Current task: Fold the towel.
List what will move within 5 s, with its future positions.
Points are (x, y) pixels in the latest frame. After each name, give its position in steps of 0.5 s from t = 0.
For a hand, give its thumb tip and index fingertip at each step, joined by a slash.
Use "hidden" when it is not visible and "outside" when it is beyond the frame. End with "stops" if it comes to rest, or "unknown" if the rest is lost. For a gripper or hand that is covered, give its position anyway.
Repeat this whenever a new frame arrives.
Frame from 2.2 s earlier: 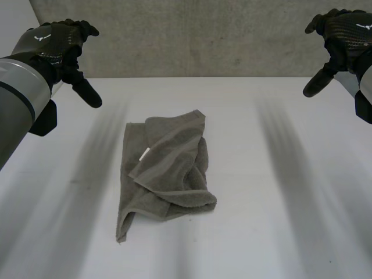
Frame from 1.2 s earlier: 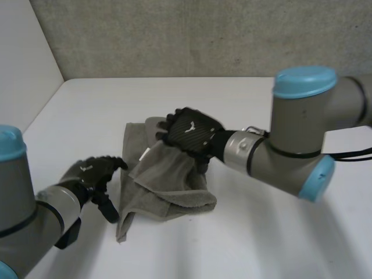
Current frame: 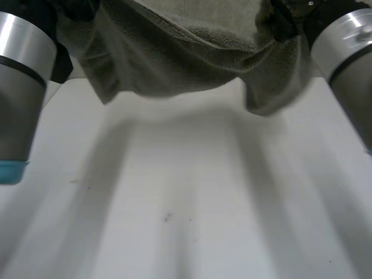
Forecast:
gray towel: (189, 51) (231, 143) (207, 120) (185, 126) (179, 146) (176, 146) (174, 146) (170, 147) (166, 149) (164, 148) (163, 147)
left hand: (87, 13)/(94, 2) (124, 70)/(132, 58) (127, 71)/(134, 60) (110, 121)/(116, 110) (99, 133)/(105, 125) (92, 133)/(99, 124) (87, 133)/(94, 124) (82, 135)/(89, 126) (73, 139)/(80, 131) (69, 140)/(76, 132) (68, 141)/(75, 133)
right hand: (277, 35)/(267, 17) (265, 79)/(249, 54) (244, 88)/(233, 69) (249, 162)/(228, 127) (245, 154)/(202, 121) (222, 157)/(200, 143) (224, 144)/(214, 137) (239, 144)/(210, 121) (234, 171)/(193, 146) (215, 177)/(195, 164) (206, 176)/(196, 169)

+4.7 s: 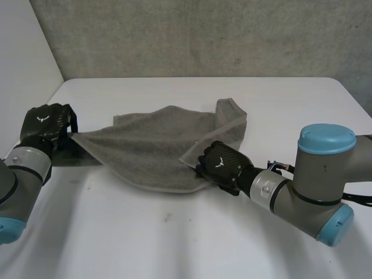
gray towel: (163, 147) (163, 147) (192, 129) (189, 163) (154, 44) (177, 150) (176, 151) (176, 151) (176, 151) (176, 151) (183, 151)
left hand: (68, 140)/(75, 132) (69, 141)/(76, 134) (69, 117)/(77, 108) (92, 109)/(99, 101) (70, 23)/(73, 10) (105, 155)/(111, 146) (101, 149)/(107, 140) stops
right hand: (208, 177)/(197, 169) (206, 176)/(196, 169) (251, 92)/(235, 73) (237, 124)/(224, 110) (245, 52)/(229, 32) (257, 202)/(227, 162) (239, 166)/(198, 130) (214, 165)/(195, 156) (210, 165)/(202, 160) (216, 156)/(208, 152) (271, 146)/(262, 137)

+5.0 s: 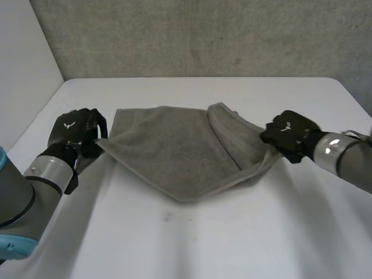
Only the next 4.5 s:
gray towel: (183, 151) (205, 162) (214, 173) (212, 162) (211, 160) (211, 160) (228, 163) (249, 167) (239, 165) (233, 164)
left hand: (99, 147)/(105, 138) (95, 170)/(102, 160) (108, 160)/(115, 150) (117, 148)/(130, 113) (110, 145)/(128, 97) (110, 163)/(121, 106) (110, 168)/(120, 109) stops
right hand: (271, 146)/(262, 137) (316, 164)/(306, 153) (325, 163)/(313, 153) (322, 145)/(301, 116) (321, 143)/(300, 100) (326, 179)/(307, 140) (337, 160)/(322, 129) (348, 126)/(337, 103) (238, 175)/(209, 141) (210, 175)/(186, 133)

